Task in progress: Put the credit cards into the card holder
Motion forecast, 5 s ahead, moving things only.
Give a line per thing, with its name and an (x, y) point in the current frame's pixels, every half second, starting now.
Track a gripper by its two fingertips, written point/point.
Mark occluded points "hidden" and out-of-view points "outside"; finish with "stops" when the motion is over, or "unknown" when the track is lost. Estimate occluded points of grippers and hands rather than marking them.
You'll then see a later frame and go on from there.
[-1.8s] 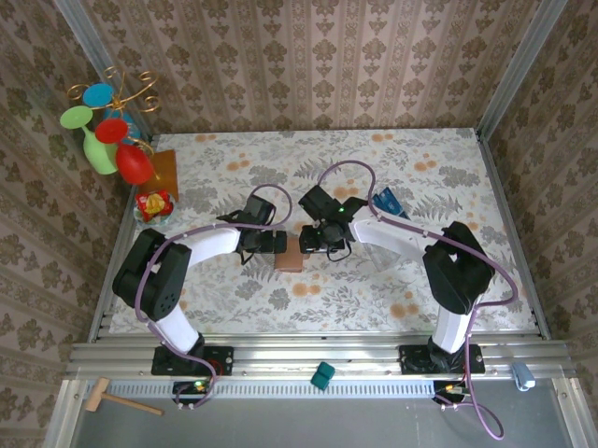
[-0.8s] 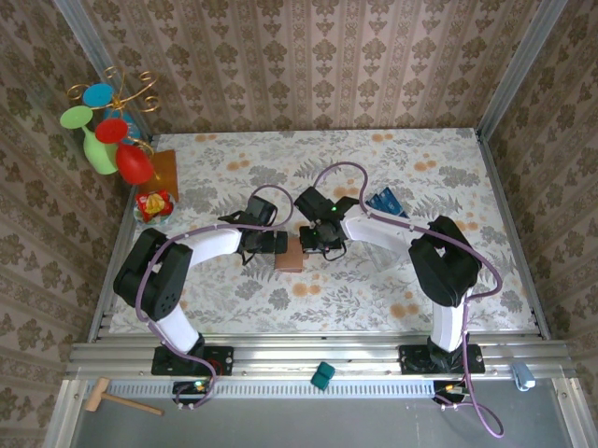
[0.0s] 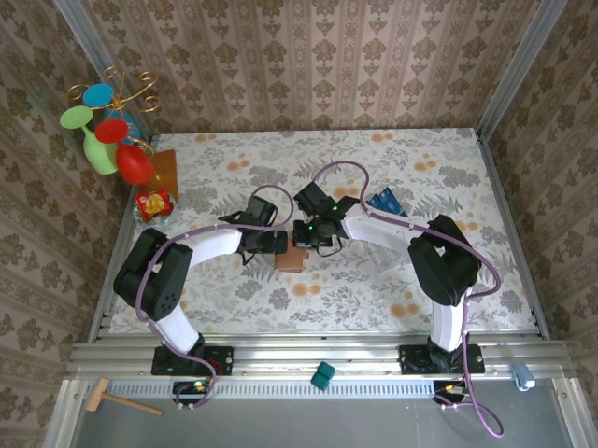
robot's right gripper: (298, 244)/(299, 244) (307, 245)/(315, 245) (310, 247)/(316, 247) (312, 247)/(312, 247) (297, 247)/(298, 247) (293, 247)/(293, 247) (292, 249)/(293, 249) stops

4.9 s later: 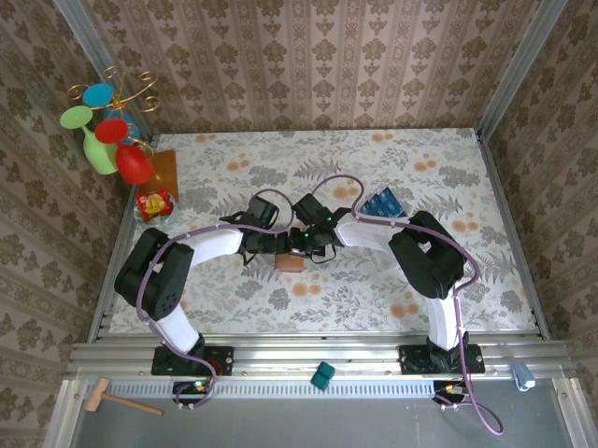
robot's left gripper: (249, 243)/(280, 244) (249, 243)/(280, 244) (249, 243)/(280, 244) (249, 243)/(280, 244) (249, 243)/(280, 244) (249, 243)/(280, 244) (250, 243)/(280, 244) (249, 243)/(280, 244) (248, 242)/(278, 242) (244, 253)/(274, 252) (244, 253)/(274, 253)

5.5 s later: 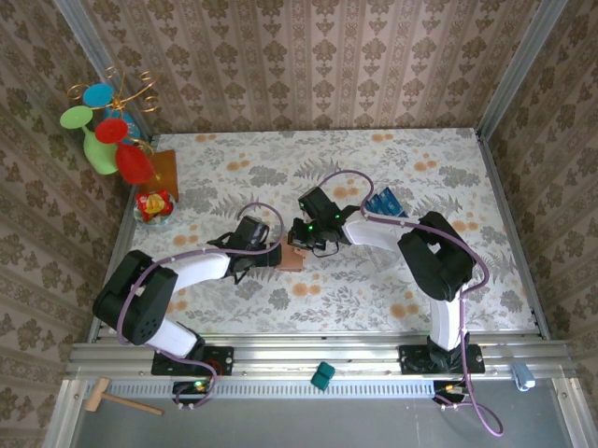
robot's right gripper: (290, 243)/(290, 243) (293, 237)/(304, 239) (296, 249)/(308, 249) (298, 249)/(304, 249) (301, 248)/(301, 248) (294, 247)/(295, 247) (292, 248)/(293, 248) (292, 249)/(293, 249) (291, 246)/(292, 246) (293, 249)/(294, 249) (292, 252)/(293, 252)

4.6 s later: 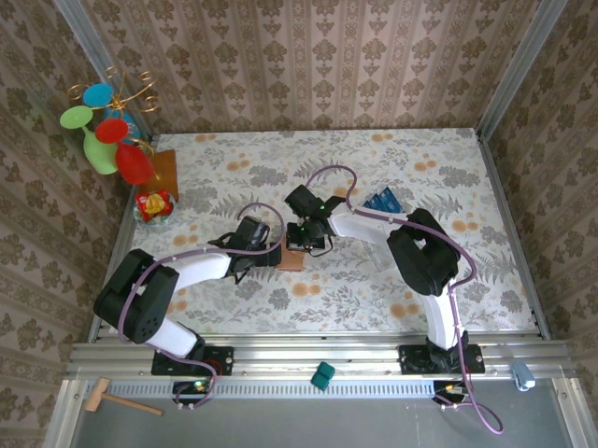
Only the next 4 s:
robot's left gripper: (243, 253)/(274, 253) (243, 253)/(274, 253) (243, 253)/(274, 253) (243, 254)/(274, 253) (226, 216)/(256, 209) (162, 203)/(197, 198) (170, 216)/(203, 215) (177, 213)/(210, 212) (182, 211)/(214, 212)
robot's right gripper: (293, 249)/(293, 249) (292, 252)/(292, 252) (293, 251)/(293, 251) (293, 252)/(293, 252) (277, 187)/(304, 196) (407, 174)/(438, 189) (408, 193)/(442, 201) (409, 192)/(442, 197) (405, 191)/(438, 195)

